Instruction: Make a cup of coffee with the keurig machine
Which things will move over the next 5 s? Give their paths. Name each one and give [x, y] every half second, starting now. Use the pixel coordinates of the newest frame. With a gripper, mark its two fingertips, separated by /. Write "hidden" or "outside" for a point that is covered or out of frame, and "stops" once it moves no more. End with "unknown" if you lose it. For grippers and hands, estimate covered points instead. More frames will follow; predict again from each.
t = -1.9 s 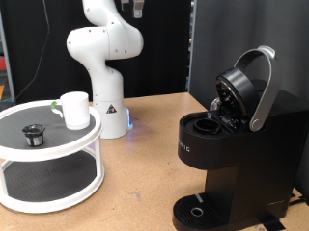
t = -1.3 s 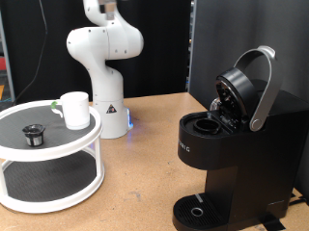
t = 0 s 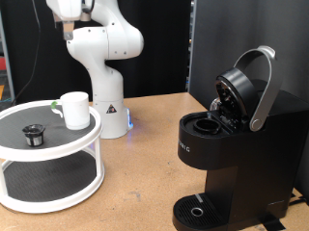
black and silver coffee pod: [34, 135] [34, 135] [34, 135] [34, 135] [34, 135] [34, 135] [34, 135] [34, 135] [34, 135] [33, 135] [33, 127]
gripper: [71, 37]/[64, 28] [62, 41]/[56, 34] [35, 52]/[33, 43] [32, 56]/[28, 47] [33, 79]/[30, 70] [35, 107]/[32, 95] [36, 124]/[31, 111] [39, 130]/[33, 117] [40, 134]/[33, 121] [39, 137]/[33, 124] [37, 134]/[33, 127]

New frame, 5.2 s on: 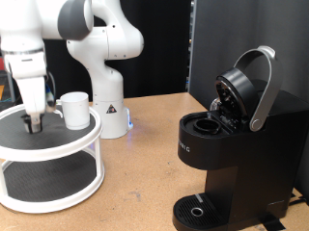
black and silver coffee pod: [33, 122] [34, 106] [65, 103] [93, 99] [120, 96] [137, 96] [158, 96] [170, 94] [186, 89] [192, 93] [201, 105]
gripper: [36, 134]/[33, 126] [36, 113]/[33, 106] [42, 105]/[39, 98] [78, 99]/[79, 92] [105, 97]/[104, 90] [121, 95]/[117, 89] [147, 92]/[142, 88] [162, 94]/[156, 90] [182, 88]/[173, 84] [192, 84]/[183, 80] [198, 93]/[188, 89]

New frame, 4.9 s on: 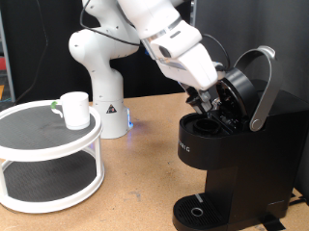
black and silver coffee pod: [199, 102] [206, 113] [206, 116] [207, 116] [208, 115] [207, 116] [205, 118] [205, 121] stops
gripper: [195, 90]/[186, 86] [207, 103]/[196, 98] [211, 111]/[200, 106] [208, 115]/[197, 110] [206, 116]/[195, 111] [210, 114]/[199, 108] [211, 113]/[200, 106] [209, 117]/[198, 109] [211, 121]/[200, 114] [218, 125]/[201, 115] [220, 125]/[201, 115]

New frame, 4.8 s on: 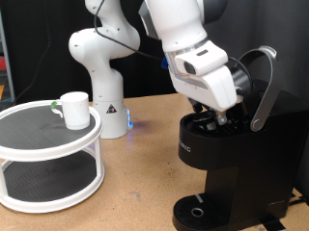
gripper: [220, 126]/[201, 116] [219, 117]/[199, 108] [212, 100]/[191, 92] [204, 110]/[185, 98] [203, 114]/[185, 102] [205, 117]/[186, 105] [208, 122]/[190, 109] [212, 111]/[196, 101] [201, 104]/[187, 96] [187, 84]/[176, 74] [188, 65]/[177, 58]

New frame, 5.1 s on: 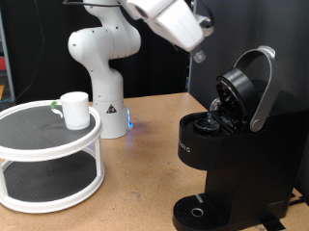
black coffee machine lid with silver handle: [248, 90] [248, 90] [248, 90] [248, 90] [248, 90] [247, 89] [246, 89] [237, 92] [226, 101] [220, 111] [219, 117]
gripper: [188, 66]/[176, 58] [210, 57]/[193, 48] [242, 51]/[220, 43] [265, 52]/[242, 46] [273, 48]/[257, 44] [272, 44]/[270, 44] [272, 48]/[271, 48] [269, 49]/[269, 49] [240, 51]/[240, 51] [208, 70]/[208, 70] [194, 99]/[194, 99]

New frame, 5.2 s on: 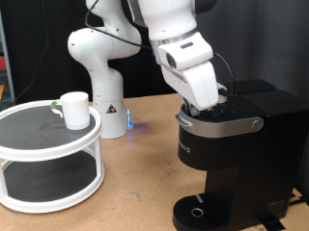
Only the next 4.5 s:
gripper: [195, 106]/[195, 106] [194, 114]/[194, 113] [198, 112]/[198, 112] [207, 88]/[207, 88] [208, 93]/[208, 93] [196, 88]/[196, 88] [180, 79]/[180, 79] [168, 70]/[168, 69] [145, 55]/[145, 55] [138, 56]/[138, 56]

